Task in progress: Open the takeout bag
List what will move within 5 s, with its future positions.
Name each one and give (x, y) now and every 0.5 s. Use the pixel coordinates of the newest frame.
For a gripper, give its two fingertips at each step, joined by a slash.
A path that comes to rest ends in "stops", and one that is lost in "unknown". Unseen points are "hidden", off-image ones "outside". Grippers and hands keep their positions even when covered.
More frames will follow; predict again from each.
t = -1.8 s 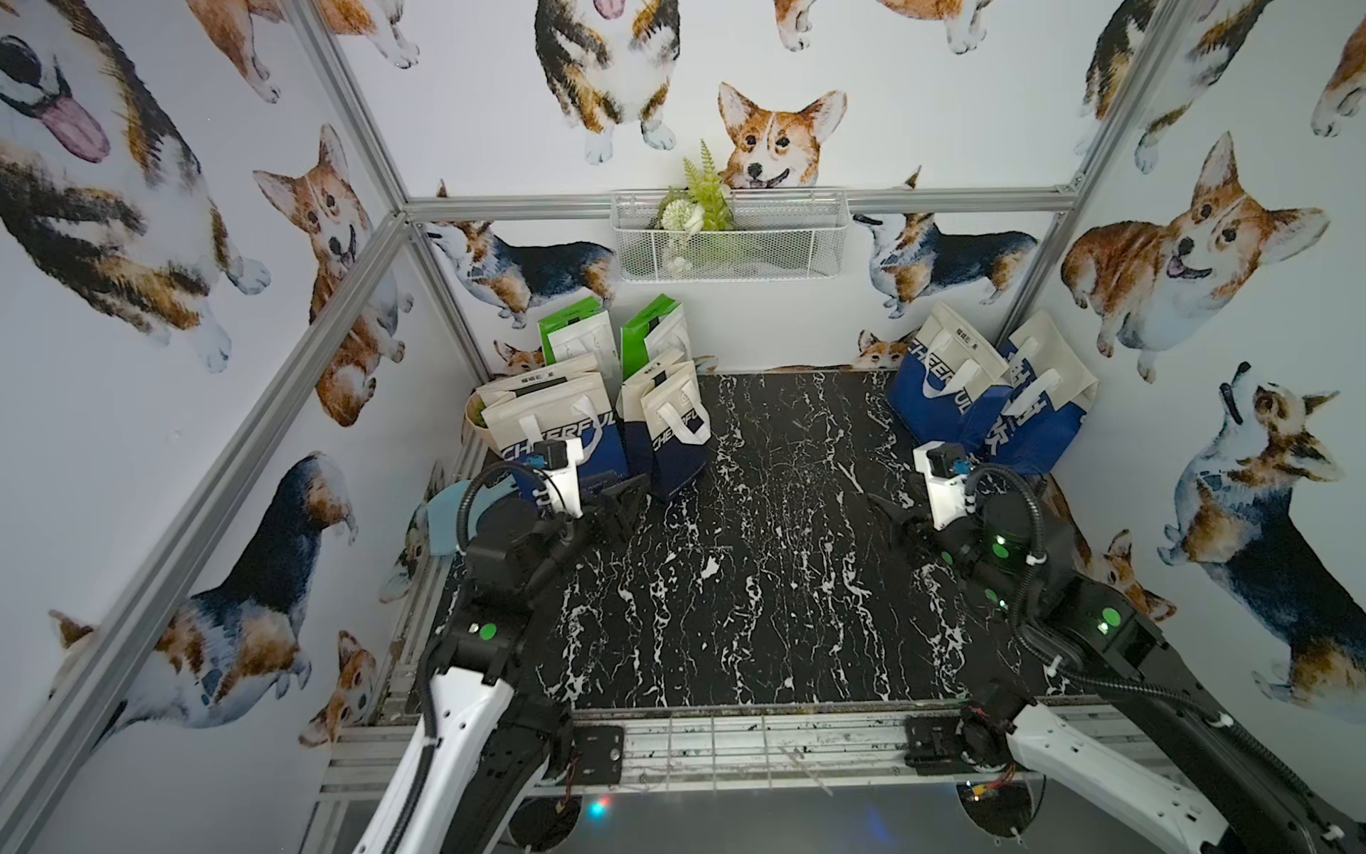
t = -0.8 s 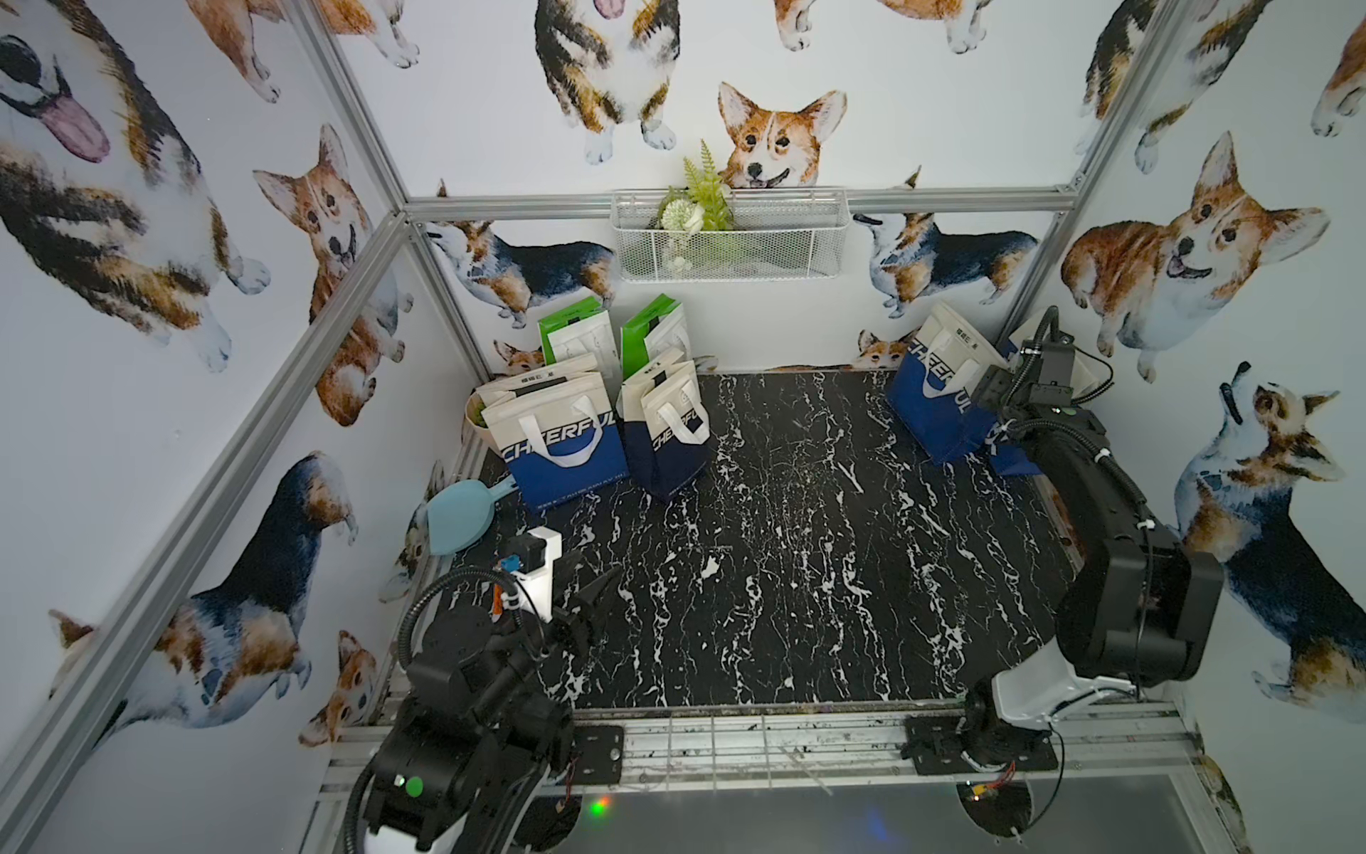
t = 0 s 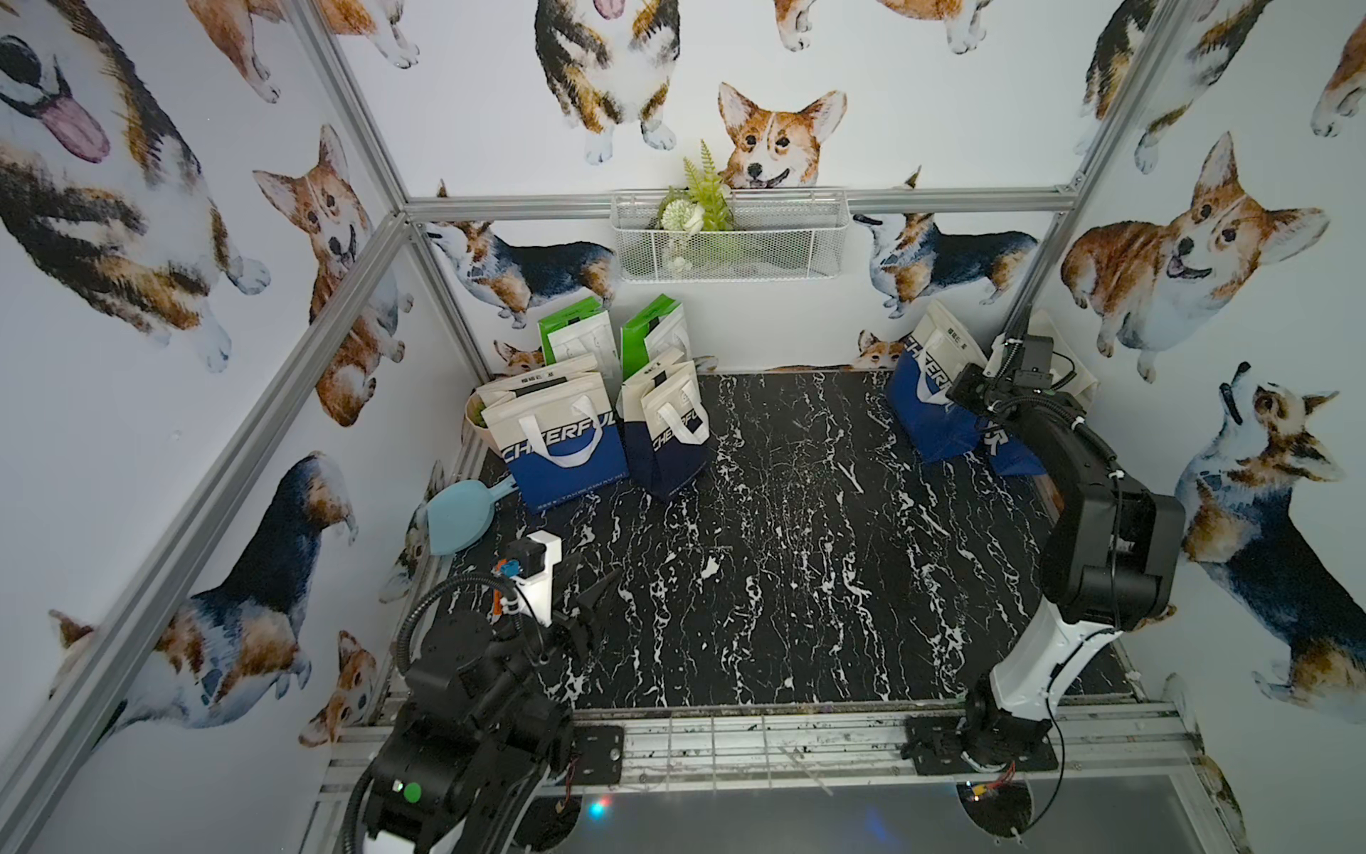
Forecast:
blue and cream takeout bag: (939, 384) (871, 423) (788, 510) (794, 534) (799, 532) (800, 535) stops
left gripper: (619, 570)/(610, 594) (619, 568)/(613, 591) (619, 566)/(613, 589) (634, 542)/(623, 574) (703, 530)/(691, 562) (756, 526)/(738, 556) (768, 541)/(746, 569) (771, 562)/(745, 587) (768, 550)/(745, 582) stops
right gripper: (950, 389)/(958, 399) (890, 431)/(896, 442) (834, 527)/(841, 536) (837, 540)/(843, 549) (855, 532)/(864, 561) (884, 525)/(893, 560) (888, 522)/(899, 558) (886, 521)/(899, 557) (877, 523)/(891, 558) (839, 524)/(856, 557) (791, 509)/(811, 537)

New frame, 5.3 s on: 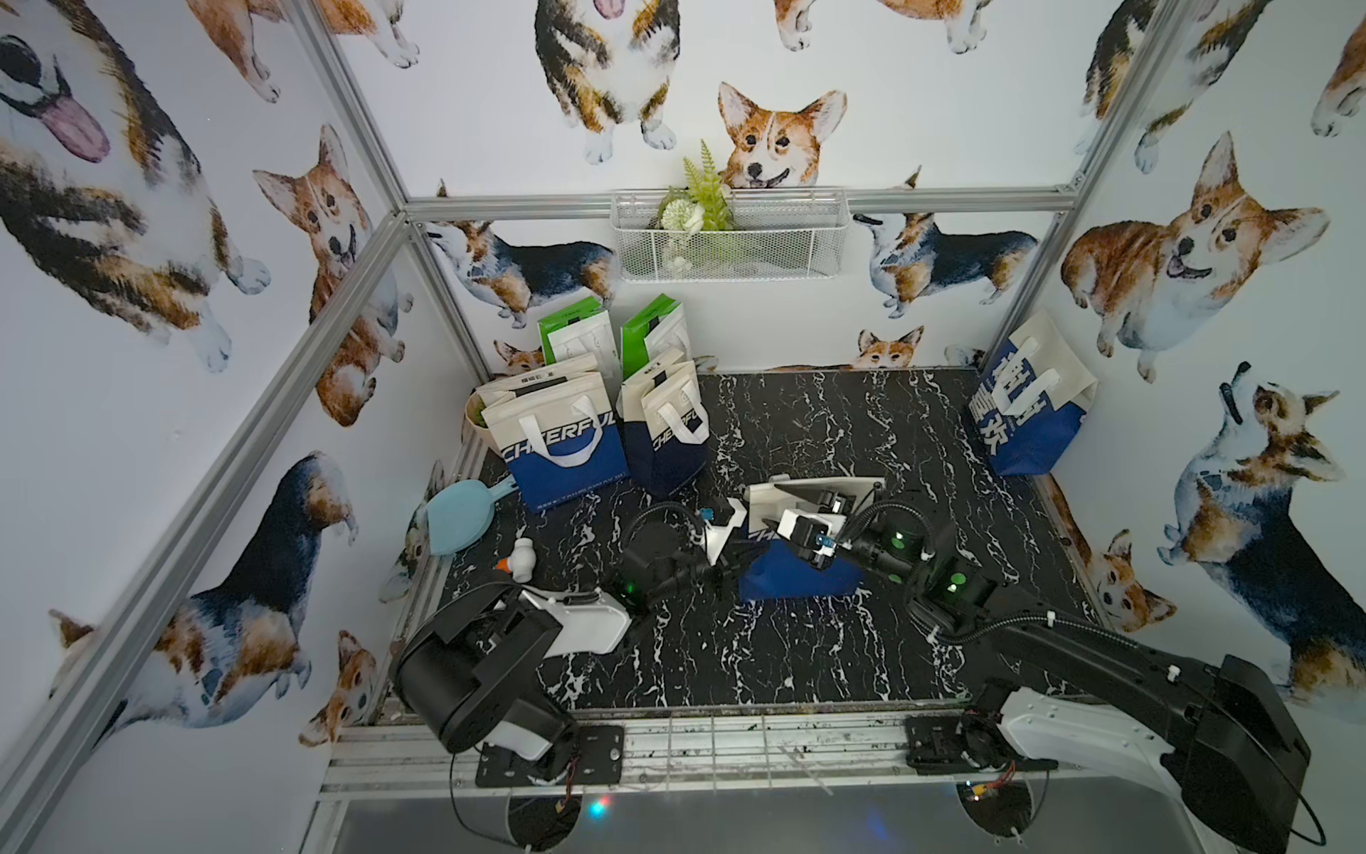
right gripper: (777, 487)/(794, 512) (768, 483)/(785, 508) (760, 479)/(772, 503) (758, 479)/(762, 495) (761, 481)/(763, 494) (768, 478)/(765, 500) (774, 476)/(767, 504) (775, 477)/(768, 504) (767, 480)/(767, 501) (762, 474)/(768, 487) (759, 467)/(766, 478)

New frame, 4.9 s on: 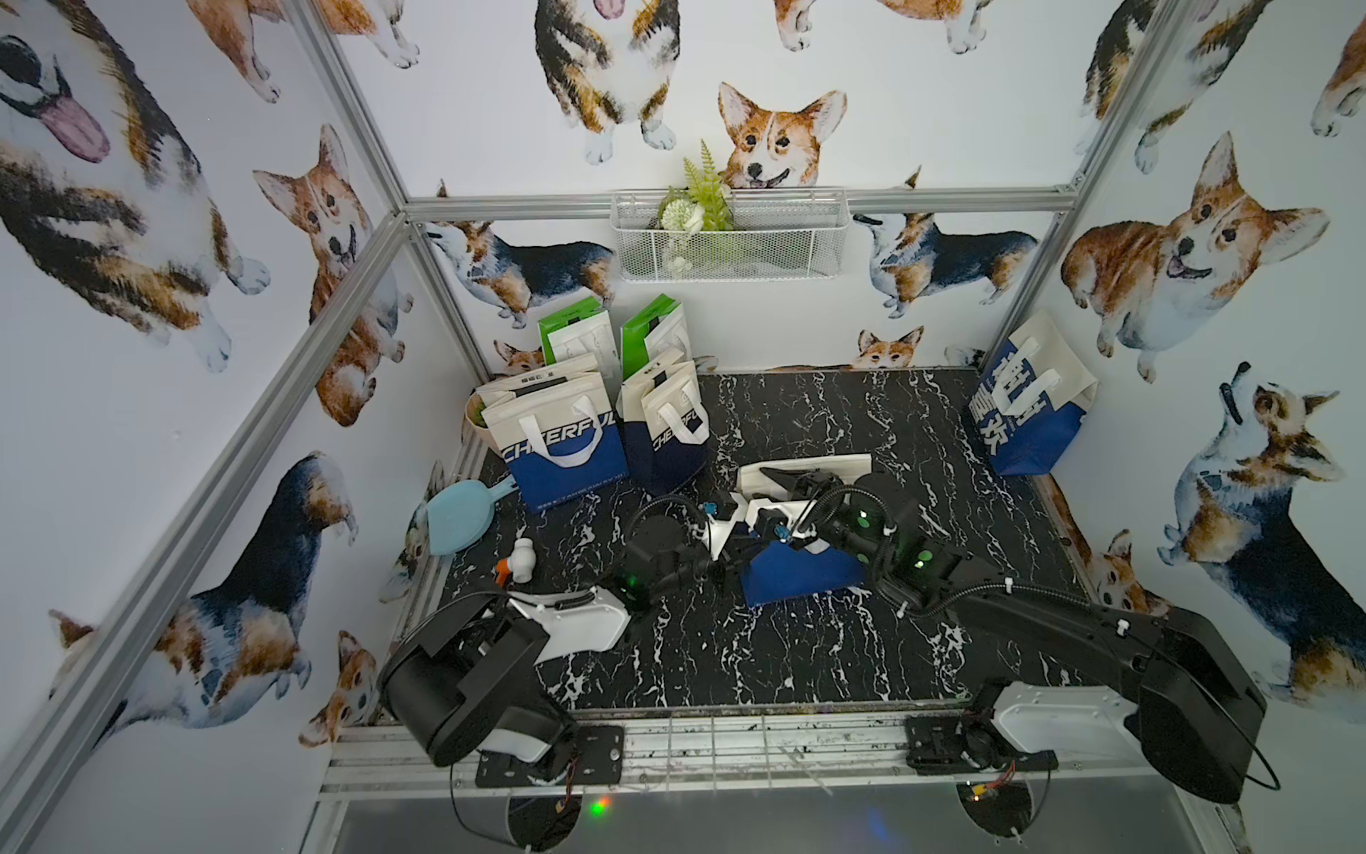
right gripper: (760, 468)/(766, 478) (758, 463)/(764, 476) (758, 461)/(764, 474) (756, 472)/(762, 478) (766, 461)/(773, 472) (788, 479)/(793, 488) (774, 480)/(780, 489) (760, 479)/(767, 486) stops

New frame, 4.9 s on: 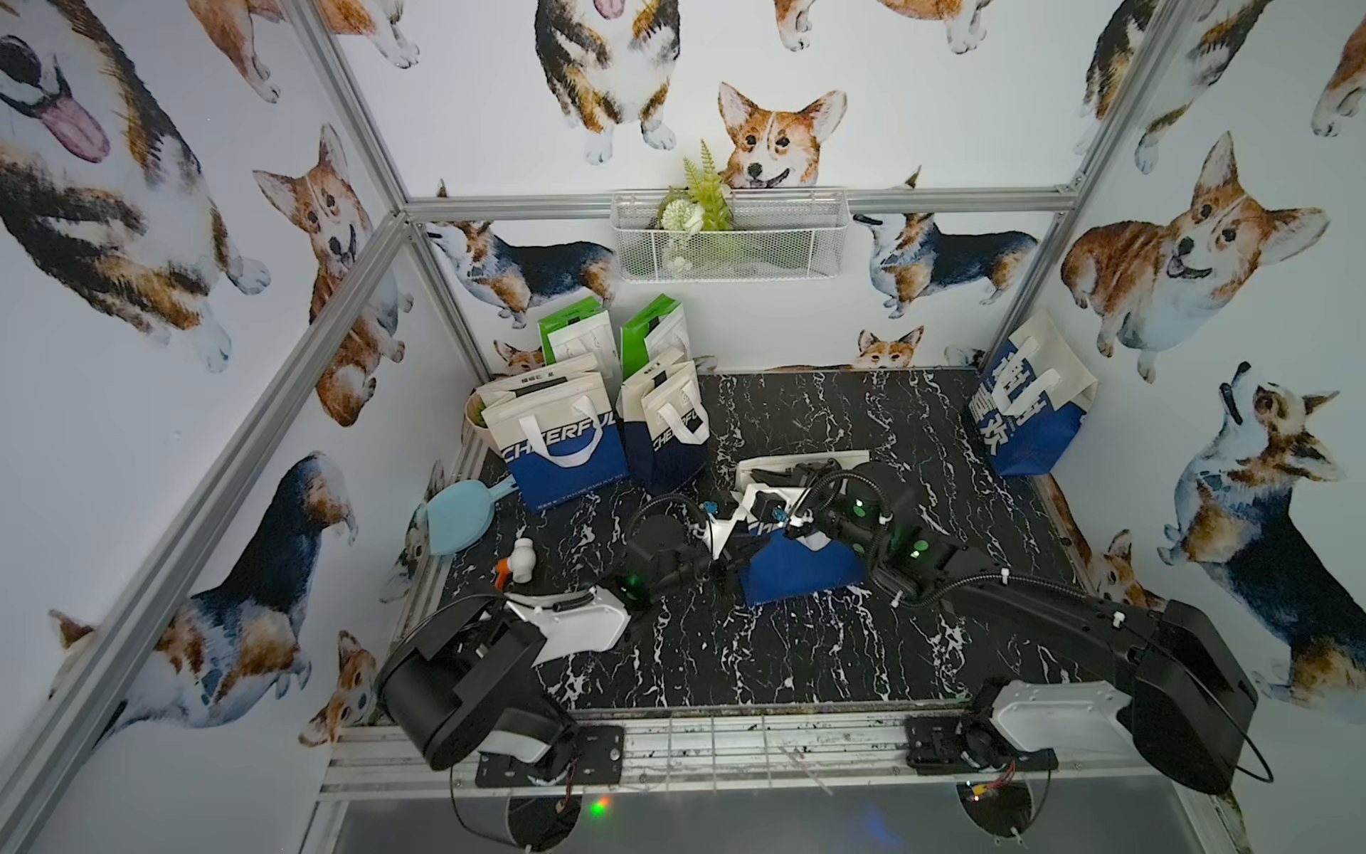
right gripper: (751, 470)/(758, 476) (788, 472)/(794, 480) (780, 478)/(787, 485) (765, 483)/(772, 490) (763, 477)/(770, 483) (761, 473)/(767, 480) (762, 470)/(768, 477) (766, 470)/(772, 479) (770, 477)/(776, 484) stops

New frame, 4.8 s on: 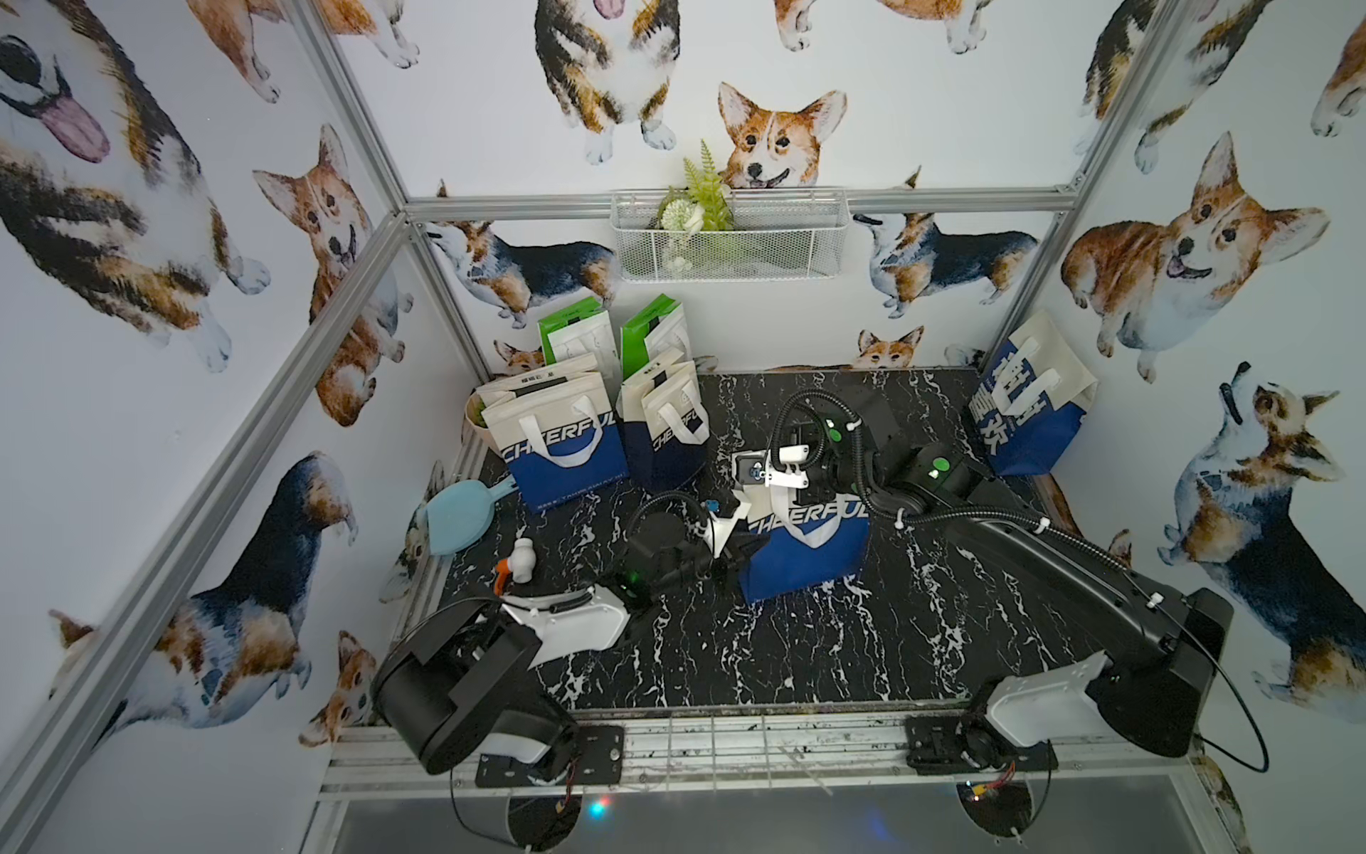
right gripper: (773, 480)/(779, 487) (773, 480)/(779, 487) (773, 480)/(779, 487) (772, 475)/(778, 482) (771, 468)/(777, 476) (774, 471)/(781, 479) (785, 480)/(794, 489) (801, 478)/(812, 496) (808, 471)/(817, 499) stops

